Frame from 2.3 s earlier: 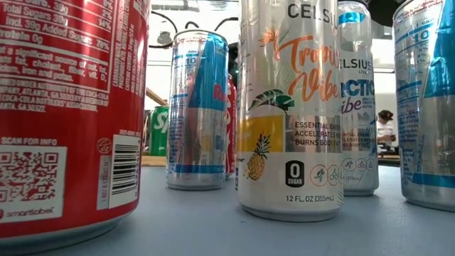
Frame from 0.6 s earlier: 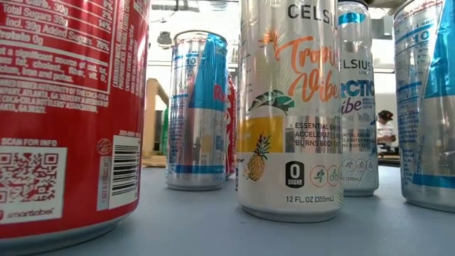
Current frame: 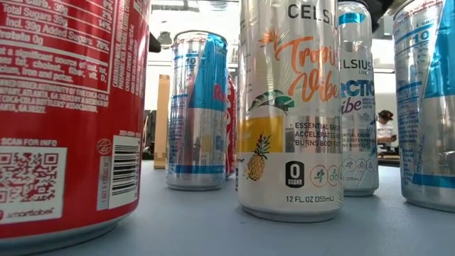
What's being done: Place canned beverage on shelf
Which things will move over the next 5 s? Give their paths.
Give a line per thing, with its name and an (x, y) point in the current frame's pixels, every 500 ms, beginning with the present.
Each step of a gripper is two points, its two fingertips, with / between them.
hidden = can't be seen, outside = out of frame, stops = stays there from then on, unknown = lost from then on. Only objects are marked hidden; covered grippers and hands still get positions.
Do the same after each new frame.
black robot gripper: (117, 75)/(142, 68) (139, 90)/(163, 81) (161, 105)/(183, 95) (174, 114)/(196, 103) (174, 114)/(196, 103) (172, 107)/(196, 95) (140, 67)/(165, 56) (164, 52)/(194, 46) (179, 63)/(220, 55) (191, 78)/(241, 74) (195, 82)/(247, 78)

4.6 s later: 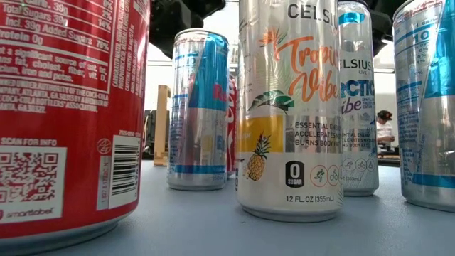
red Coca-Cola can: (220, 122) (223, 122) (223, 122) (224, 122) (227, 121) (229, 118) (226, 97) (214, 57) (210, 44) hidden hidden
black robot gripper: (193, 82)/(245, 78) (196, 82)/(247, 78) (198, 84)/(247, 80) (200, 89)/(247, 84) (203, 87)/(248, 82) (205, 84)/(249, 78) (202, 66)/(241, 59) (200, 28)/(206, 20) (200, 14)/(192, 8) (193, 37)/(199, 30) (186, 80)/(212, 71)

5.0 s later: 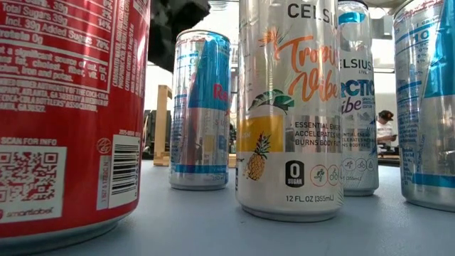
red Coca-Cola can: hidden hidden hidden hidden hidden hidden hidden hidden (238, 108) (242, 123) (242, 129)
black robot gripper: (186, 80)/(212, 71) (186, 80)/(212, 71) (186, 80)/(212, 71) (192, 58)/(219, 52) (196, 56)/(225, 54) (195, 78)/(225, 78) (194, 89)/(224, 89) (205, 88)/(235, 88) (224, 93)/(253, 93) (230, 108)/(258, 108) (231, 117)/(259, 117)

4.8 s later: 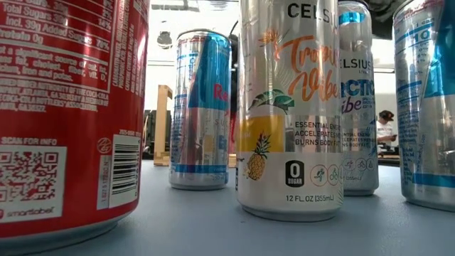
black robot gripper: (231, 116)/(258, 116) (232, 118)/(259, 118) (233, 119)/(260, 119) (231, 115)/(267, 115) (245, 71)/(288, 71) outside outside outside outside outside outside

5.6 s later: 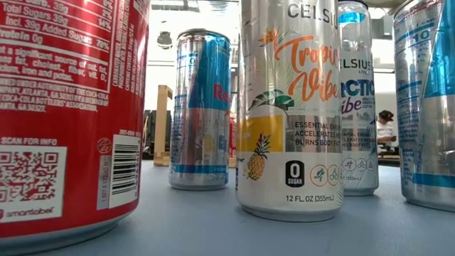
red Coca-Cola can: (64, 110) (64, 110) (62, 110) (60, 110) (60, 110) (59, 110) (73, 107) (132, 54) (197, 10) (246, 51) (248, 76)
black robot gripper: outside outside outside (14, 28)/(144, 24) (14, 28)/(144, 23) (14, 26)/(147, 17) (26, 19)/(162, 17) outside outside (230, 30)/(264, 30) (234, 56)/(265, 56)

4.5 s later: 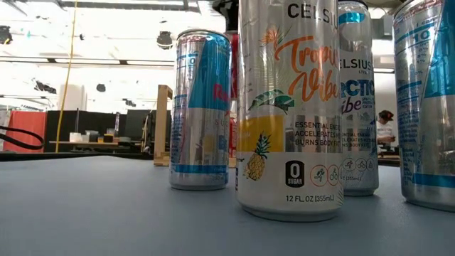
red Coca-Cola can: (246, 51) (248, 76) (248, 101) (247, 121) (247, 131) stops
black robot gripper: (230, 30)/(264, 30) (234, 56)/(265, 56) (235, 82)/(265, 82) (235, 107)/(262, 107) (235, 118)/(262, 118) (235, 119)/(262, 119) (234, 117)/(264, 117) (233, 115)/(268, 115) (231, 103)/(269, 103) stops

